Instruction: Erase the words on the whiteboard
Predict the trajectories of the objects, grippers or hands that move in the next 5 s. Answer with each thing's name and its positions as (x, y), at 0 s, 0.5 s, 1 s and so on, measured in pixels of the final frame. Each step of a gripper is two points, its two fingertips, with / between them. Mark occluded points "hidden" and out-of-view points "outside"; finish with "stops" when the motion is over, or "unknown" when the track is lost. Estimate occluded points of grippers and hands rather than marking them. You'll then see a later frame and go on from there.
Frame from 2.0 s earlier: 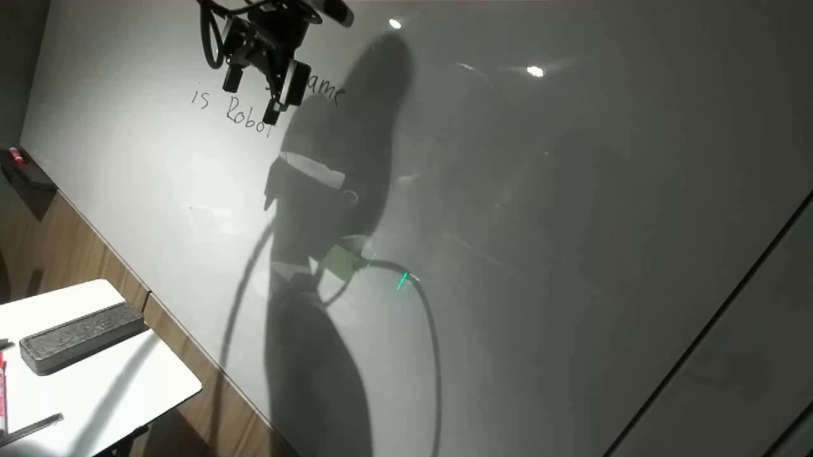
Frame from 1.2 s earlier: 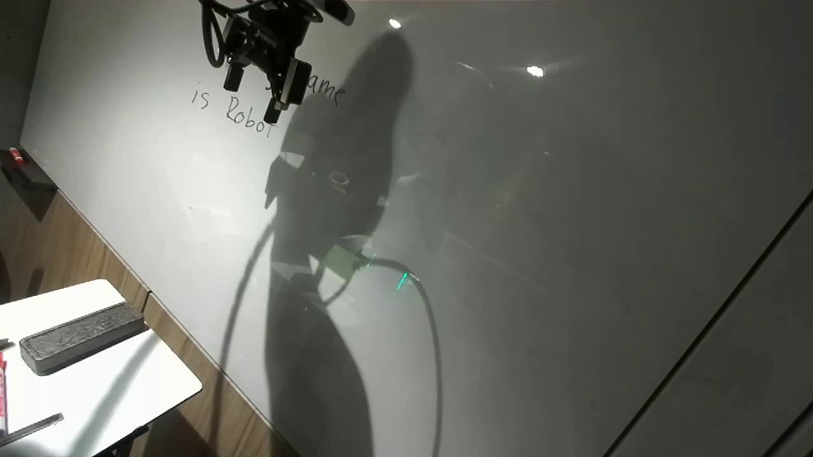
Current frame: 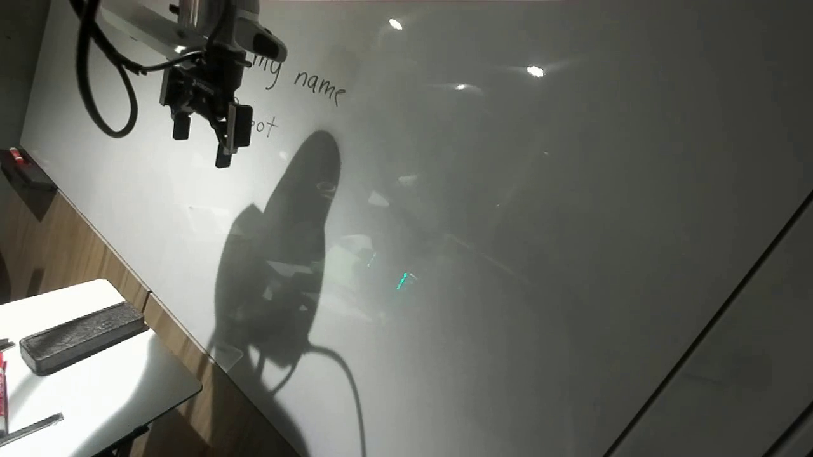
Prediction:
dark whiteboard eraser: (83, 338) (83, 338) (83, 338) (83, 338) (83, 338) (83, 338) (83, 338) (87, 335) (107, 324) (165, 248) (218, 151)
gripper: (221, 167)/(182, 142) (175, 221)/(136, 195) (168, 255)/(130, 228) (150, 284)/(113, 255) (133, 305)/(96, 275) (124, 330)/(89, 298) (122, 340)/(88, 309) (122, 338)/(94, 316) (125, 339)/(103, 321) (194, 252)/(172, 239) (254, 133)/(233, 123)

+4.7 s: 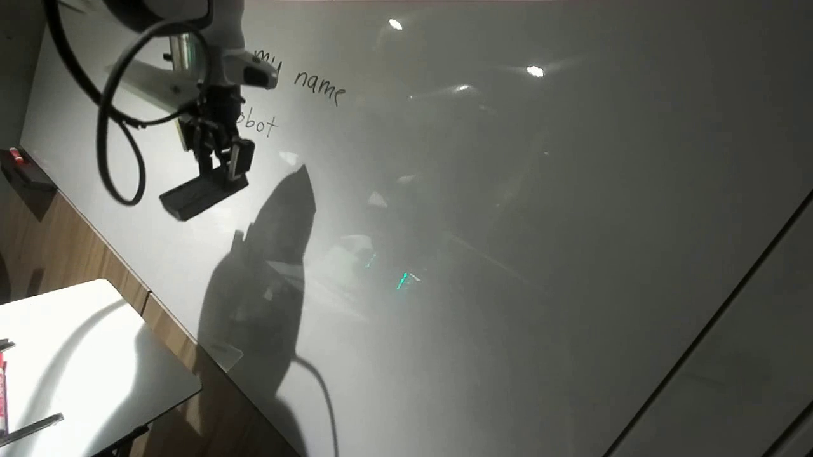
dark whiteboard eraser: (203, 193) (231, 115) (243, 101) (253, 92) (260, 88) (278, 97) (311, 113) (349, 134) (350, 140) (303, 117) (252, 84)
gripper: (229, 192)/(207, 180) (255, 107)/(235, 97) (259, 102)/(241, 92) (266, 84)/(248, 75) (273, 79)/(254, 71) (289, 85)/(271, 78) (323, 101)/(304, 95) (367, 125)/(346, 120) (373, 131)/(351, 126) (311, 108)/(293, 102) (260, 77)/(244, 70)

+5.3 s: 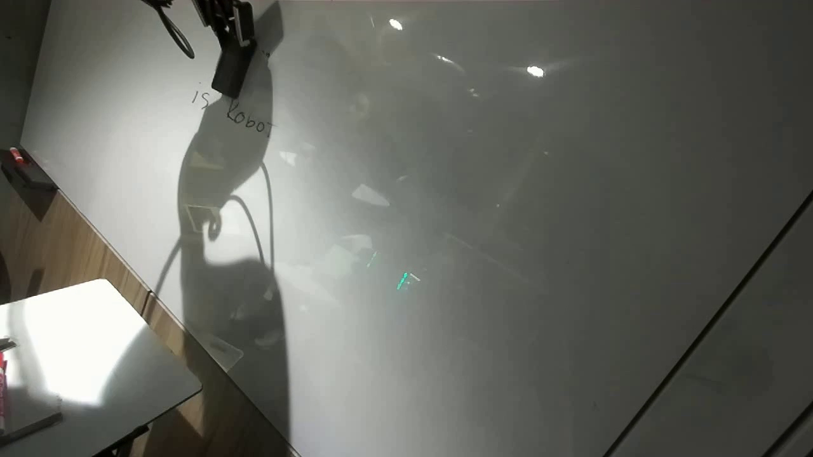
dark whiteboard eraser: (235, 67) (213, 34) (207, 34) (222, 55) (257, 83) (278, 104) (272, 116) (266, 128) (257, 136) (241, 130) (225, 125)
gripper: (246, 58)/(229, 51) (224, 25)/(207, 19) (219, 25)/(202, 20) (234, 46)/(216, 43) (271, 73)/(254, 72) (290, 92)/(271, 90) (287, 111)/(269, 107) (287, 139)/(269, 133) (264, 118)/(246, 112) (226, 97)/(209, 89) (225, 104)/(207, 97)

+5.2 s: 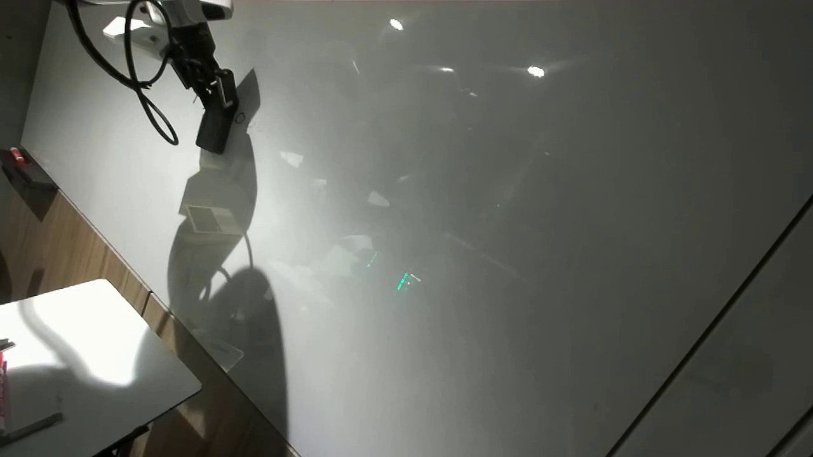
dark whiteboard eraser: (218, 123) (235, 150) (252, 178) (241, 143) (230, 109) (245, 142) (255, 164) (233, 145) (194, 107) (174, 86) (180, 93)
gripper: (229, 116)/(212, 110) (250, 156)/(233, 150) (261, 170)/(244, 163) (242, 114)/(225, 108) (242, 101)/(225, 95) (254, 130)/(236, 126) (270, 159)/(251, 156) (249, 139)/(230, 134) (195, 93)/(175, 87) (183, 78)/(164, 72) (191, 85)/(172, 80)

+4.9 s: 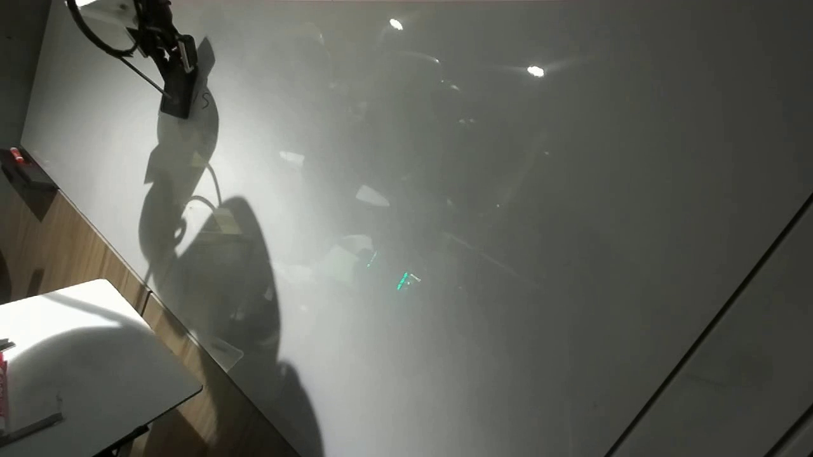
dark whiteboard eraser: (179, 90) (182, 102) (199, 122) (220, 148) (188, 203) (156, 258) (138, 289) (127, 307) (117, 325) (110, 334) (107, 336)
gripper: (191, 82)/(172, 77) (193, 92)/(173, 87) (210, 113)/(191, 110) (235, 138)/(217, 135) (192, 158)/(174, 153) (171, 236)/(153, 230) (156, 295)/(139, 286) (137, 317)/(121, 307) (137, 319)/(121, 309) (147, 315)/(122, 296) (151, 313)/(124, 292)

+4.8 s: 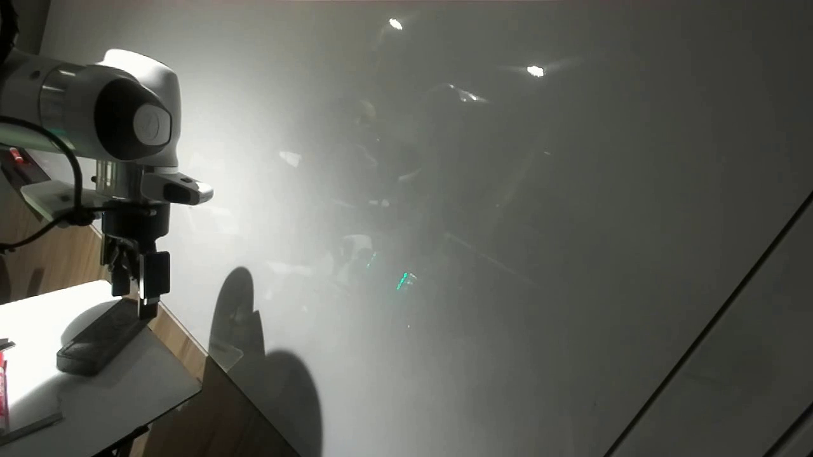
dark whiteboard eraser: (107, 336) (107, 336) (107, 336) (106, 337) (105, 339) (105, 342) (109, 343) (118, 340) (128, 342) (138, 349) (136, 351)
gripper: (148, 317)/(122, 297) (156, 299)/(124, 279) (160, 293)/(114, 278) (157, 314)/(104, 301) (141, 330)/(106, 323) (139, 333)/(109, 325) (137, 339)/(112, 327) (140, 339)/(119, 325) (160, 333)/(140, 320) (172, 349)/(152, 335) (168, 347)/(149, 333)

